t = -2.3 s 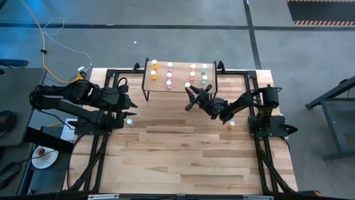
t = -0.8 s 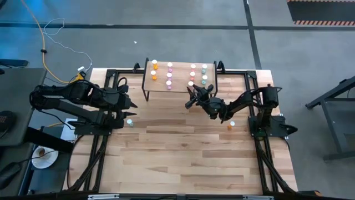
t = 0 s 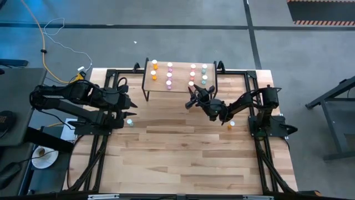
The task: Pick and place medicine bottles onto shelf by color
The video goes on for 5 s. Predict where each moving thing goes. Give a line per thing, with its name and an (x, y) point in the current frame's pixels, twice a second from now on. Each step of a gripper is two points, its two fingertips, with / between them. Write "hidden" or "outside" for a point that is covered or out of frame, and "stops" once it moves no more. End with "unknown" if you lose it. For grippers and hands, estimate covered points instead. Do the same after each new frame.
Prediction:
robot's left gripper: (137, 108)/(136, 114) (137, 108)/(136, 114) (137, 108)/(136, 114) (137, 108)/(136, 114) (137, 108)/(136, 114) (137, 107)/(136, 115) (133, 110)/(133, 117) (128, 121)/(128, 128) (134, 124)/(136, 130) (136, 126)/(139, 131) (132, 130)/(136, 134)
robot's right gripper: (188, 87)/(192, 84) (188, 88)/(192, 85) (189, 88)/(196, 84) (190, 90)/(197, 86) (192, 95)/(199, 91) (201, 104)/(209, 99) (210, 114)/(217, 109) stops

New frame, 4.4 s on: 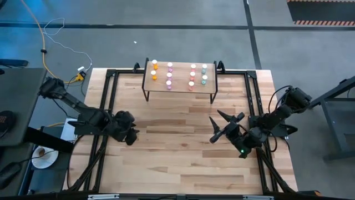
teal medicine bottle: hidden hidden (130, 123) (130, 123) (130, 123) (130, 123) (130, 123) (136, 126) (141, 130) (147, 134) (155, 141)
robot's left gripper: (136, 125)/(139, 131) (132, 129)/(137, 134) (128, 128)/(133, 131) (127, 123)/(133, 126) (128, 119)/(134, 121) (130, 118)/(133, 120) (130, 119)/(133, 120) (134, 122)/(137, 124) (143, 126)/(145, 128) (149, 128)/(152, 131) (159, 135)/(161, 139)
robot's right gripper: (210, 116)/(217, 110) (210, 117)/(217, 111) (209, 117)/(217, 111) (209, 117)/(216, 111) (209, 117)/(216, 111) (209, 117)/(216, 111) (209, 117)/(216, 111) (209, 117)/(216, 111) (208, 122)/(214, 115) (200, 142)/(203, 133) (195, 149)/(195, 139)

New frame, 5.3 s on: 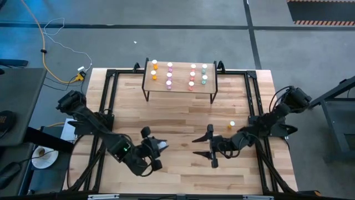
teal medicine bottle: (161, 146) (172, 150) (177, 142) (182, 134) (184, 132) (184, 132) (184, 131) (184, 129) (184, 127) (184, 127) (184, 123)
robot's left gripper: (167, 141)/(168, 144) (179, 148)/(179, 152) (186, 141)/(185, 145) (189, 135)/(189, 139) (190, 132)/(189, 136) (189, 132)/(189, 136) (190, 130)/(189, 134) (190, 127)/(190, 133) (190, 125)/(190, 134) (189, 123)/(189, 132) (181, 121)/(181, 130)
robot's right gripper: (193, 152)/(192, 142) (191, 151)/(189, 142) (189, 148)/(188, 139) (187, 141)/(186, 133) (185, 136)/(184, 129) (185, 135)/(184, 130) (185, 135)/(185, 132) (185, 133)/(184, 130) (185, 132)/(184, 129) (185, 131)/(185, 128) (184, 128)/(184, 125)

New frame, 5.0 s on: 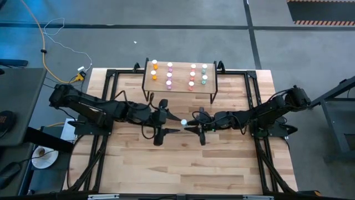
teal medicine bottle: (184, 123) (185, 114) (189, 106) (198, 94) (209, 85) (212, 86) (208, 89) (204, 90) (204, 88) stops
robot's left gripper: (181, 121)/(181, 130) (174, 119)/(174, 128) (164, 111)/(165, 120) (155, 107)/(157, 116) (155, 107)/(156, 115) (155, 106)/(156, 115) (154, 104)/(155, 112) stops
robot's right gripper: (184, 128)/(184, 125) (184, 118)/(185, 115) (186, 109)/(187, 106) (195, 97)/(197, 94) (210, 85)/(212, 83) (208, 90)/(210, 88) (204, 90)/(206, 89) (203, 92)/(206, 91) (203, 89)/(206, 88) stops

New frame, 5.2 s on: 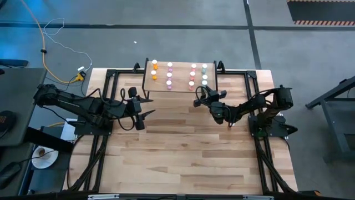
robot's right gripper: (202, 87)/(205, 85) (201, 86)/(206, 85) (201, 87)/(207, 85) (201, 87)/(206, 85) (202, 87)/(207, 85) (201, 87)/(206, 85) (200, 87)/(208, 85) (200, 88)/(208, 86) (201, 91)/(208, 89) (199, 102)/(207, 99) (204, 112)/(212, 108)

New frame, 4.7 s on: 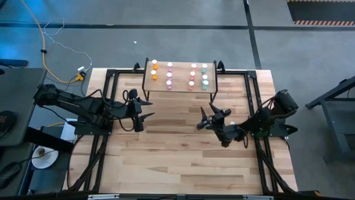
robot's right gripper: (201, 107)/(208, 103) (206, 109)/(214, 105) (220, 89)/(228, 85) (225, 73)/(235, 70) (216, 65)/(225, 60) (219, 63)/(226, 57) (215, 78)/(222, 74) (210, 82)/(217, 78) stops

